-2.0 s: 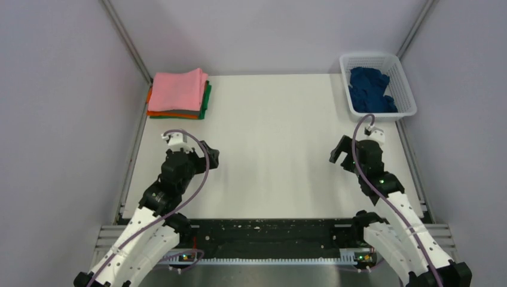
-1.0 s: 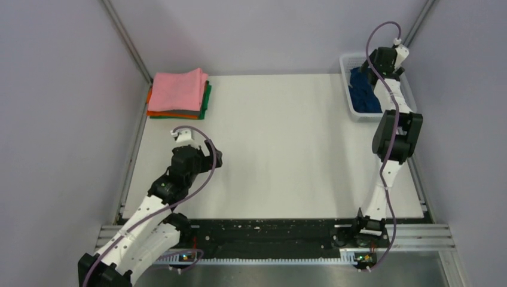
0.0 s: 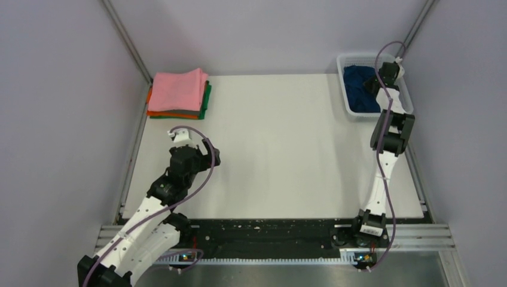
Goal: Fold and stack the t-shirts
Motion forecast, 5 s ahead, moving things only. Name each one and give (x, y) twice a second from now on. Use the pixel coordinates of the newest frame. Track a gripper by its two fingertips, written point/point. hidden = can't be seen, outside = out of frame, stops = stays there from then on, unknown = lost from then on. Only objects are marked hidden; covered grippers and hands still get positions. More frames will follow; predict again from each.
navy blue t-shirt: (365, 90) (364, 64) (302, 94) (255, 145) (269, 160) (268, 160) (267, 161) (265, 154) (264, 122) (255, 87) (263, 124)
robot's left gripper: (196, 155)/(217, 150) (197, 155)/(217, 150) (197, 155)/(217, 150) (195, 158)/(215, 152) (204, 171)/(224, 163) (207, 179)/(226, 170) (224, 169)/(224, 169) (211, 145)/(211, 145) (205, 75)/(205, 75) (174, 4)/(174, 4) (206, 155)/(206, 155)
robot's right gripper: (364, 85)/(364, 85) (370, 29)/(370, 29) (297, 13)/(297, 13) (310, 111)/(312, 112) (318, 136)/(338, 141) (286, 160)/(306, 157) (296, 153)/(298, 153) (311, 137)/(311, 137) (321, 76)/(321, 76) (328, 13)/(328, 13) (327, 136)/(327, 136)

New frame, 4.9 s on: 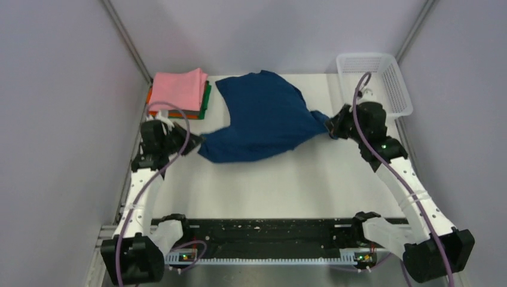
navy blue t-shirt: (262, 119) (270, 153) (272, 163) (276, 155) (276, 144) (274, 141) (274, 141) (274, 141) (274, 141) (273, 141) (271, 136)
robot's left gripper: (203, 136)/(203, 136) (195, 181)/(209, 166) (219, 154)/(234, 142) (226, 148)/(241, 138) (246, 178)/(264, 170) (203, 174)/(222, 161) (197, 183)/(207, 175) (206, 174)/(206, 174) stops
robot's right gripper: (327, 122)/(327, 122) (328, 161)/(349, 170) (306, 172)/(327, 176) (304, 153)/(325, 159) (283, 102)/(301, 104) (302, 103)/(325, 105) (319, 147)/(341, 153) (320, 155)/(343, 161) (309, 197)/(328, 197) (308, 202)/(318, 202) (316, 193)/(316, 193)

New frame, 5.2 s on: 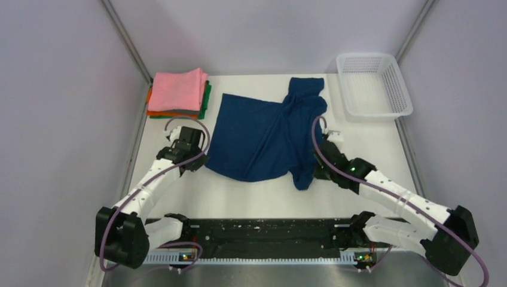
navy blue t-shirt: (270, 134) (277, 113) (262, 144) (268, 172) (268, 176) (268, 166) (267, 171) (267, 176) (267, 178) (267, 178) (270, 173)
robot's left gripper: (203, 161)/(203, 161) (175, 99)/(175, 99) (106, 96)/(106, 96) (154, 88)/(154, 88) (199, 114)/(199, 114) (205, 109)/(205, 109) (198, 117)/(198, 117) (196, 136)/(196, 136) (182, 149)/(201, 137) (202, 145)/(219, 133) (203, 145)/(220, 134)
robot's right gripper: (316, 169)/(316, 169) (350, 82)/(350, 82) (429, 64)/(429, 64) (379, 64)/(379, 64) (328, 102)/(328, 102) (319, 100)/(319, 100) (329, 127)/(329, 127) (332, 167)/(332, 167) (323, 174)/(345, 180) (307, 143)/(326, 149) (311, 135)/(329, 143)

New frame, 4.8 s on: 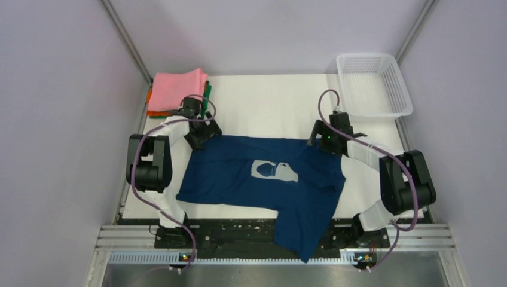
navy blue t-shirt: (267, 178) (273, 167) (274, 165) (274, 164) (274, 164) (274, 164) (274, 164) (273, 163) (268, 158) (268, 154) (269, 151)
robot's left gripper: (204, 147)/(221, 135) (202, 140)/(218, 128) (191, 146)/(210, 133) (180, 199)/(193, 186) (189, 193)/(191, 190) (190, 192)/(190, 192) (191, 193)/(191, 193) (192, 191)/(192, 191) (194, 180)/(194, 180) (189, 174)/(189, 174) (188, 170)/(188, 170)
robot's right gripper: (309, 143)/(328, 150) (309, 121)/(327, 129) (318, 118)/(339, 124) (328, 142)/(349, 150) (327, 149)/(347, 156) (307, 180)/(327, 179) (302, 229)/(315, 221) (313, 215)/(313, 215) (315, 169)/(315, 169) (318, 144)/(318, 144) (322, 138)/(322, 138)

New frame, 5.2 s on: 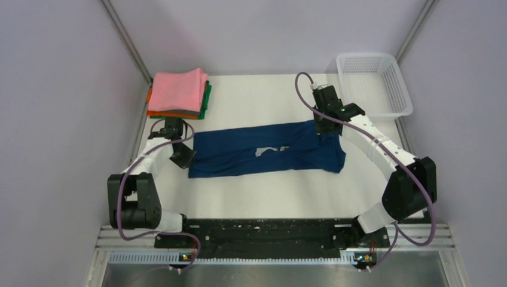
robot's left gripper: (191, 164)/(191, 164) (191, 156)/(193, 153) (185, 144)/(199, 127) (215, 156)/(232, 144) (210, 157)/(228, 146) (208, 158)/(227, 146) (213, 164)/(230, 153) (213, 163)/(230, 152) (209, 161)/(227, 150) stops
robot's right gripper: (322, 129)/(322, 129) (319, 120)/(320, 120) (307, 123)/(329, 122) (295, 137)/(313, 140) (281, 126)/(299, 129) (283, 124)/(301, 127) (294, 132)/(312, 136) (274, 117)/(292, 119) (292, 128)/(311, 131) (297, 132)/(311, 135) (302, 130)/(304, 131)

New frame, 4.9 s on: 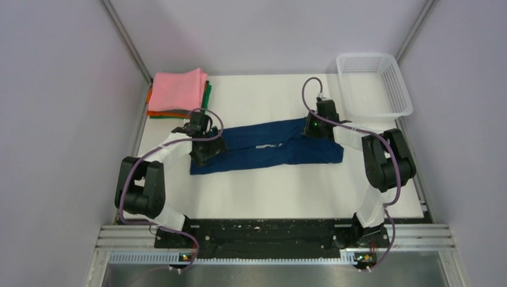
robot's left gripper: (208, 163)/(226, 152) (208, 164)/(226, 153) (208, 164)/(226, 154) (209, 164)/(228, 154) (220, 146)/(238, 136) (231, 164)/(250, 155) (262, 184)/(281, 178) (224, 184)/(244, 176) (224, 193)/(233, 189) (233, 191)/(233, 191) (233, 200)/(233, 200)
robot's right gripper: (302, 132)/(305, 132) (298, 127)/(298, 127) (291, 121)/(292, 121) (277, 106)/(290, 113) (293, 141)/(310, 147) (283, 110)/(299, 115) (261, 92)/(273, 94) (269, 119)/(286, 112) (266, 195)/(279, 183) (269, 206)/(279, 201) (281, 214)/(281, 214)

